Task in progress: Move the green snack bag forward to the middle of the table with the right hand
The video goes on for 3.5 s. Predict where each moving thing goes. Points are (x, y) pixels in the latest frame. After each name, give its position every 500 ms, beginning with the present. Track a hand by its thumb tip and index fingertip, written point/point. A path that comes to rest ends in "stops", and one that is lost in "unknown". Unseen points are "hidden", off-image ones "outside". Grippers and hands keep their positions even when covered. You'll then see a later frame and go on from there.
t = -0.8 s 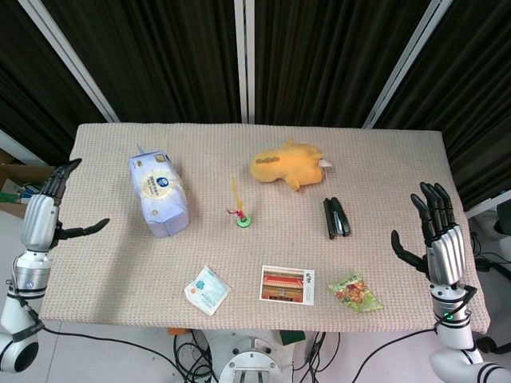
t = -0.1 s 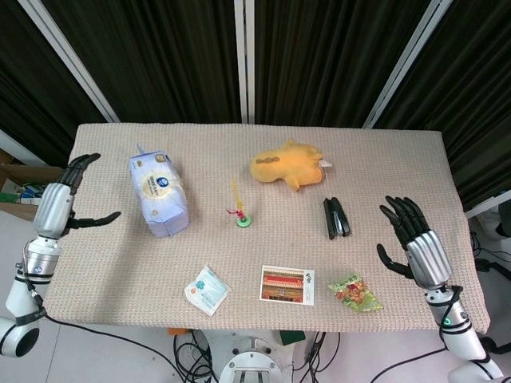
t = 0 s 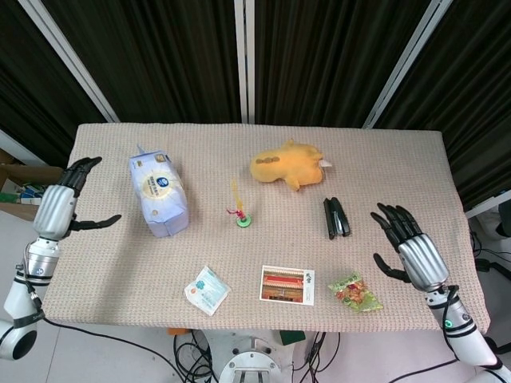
green snack bag: (355, 294) (355, 294) (355, 294) (359, 294) (350, 283) (296, 234) (278, 221) (277, 221)
left robot hand: (121, 216)/(101, 159) (125, 229)/(113, 173) (125, 229)/(113, 173) (126, 232)/(115, 176) (126, 234)/(117, 179) (123, 232)/(113, 177) (119, 232)/(109, 177) (111, 243)/(99, 187)
right robot hand: (375, 254)/(371, 213) (390, 322)/(359, 272) (366, 317)/(339, 270) (365, 310)/(344, 272) (354, 295)/(337, 264) (303, 247)/(283, 219) (284, 229)/(260, 195) (344, 242)/(333, 195)

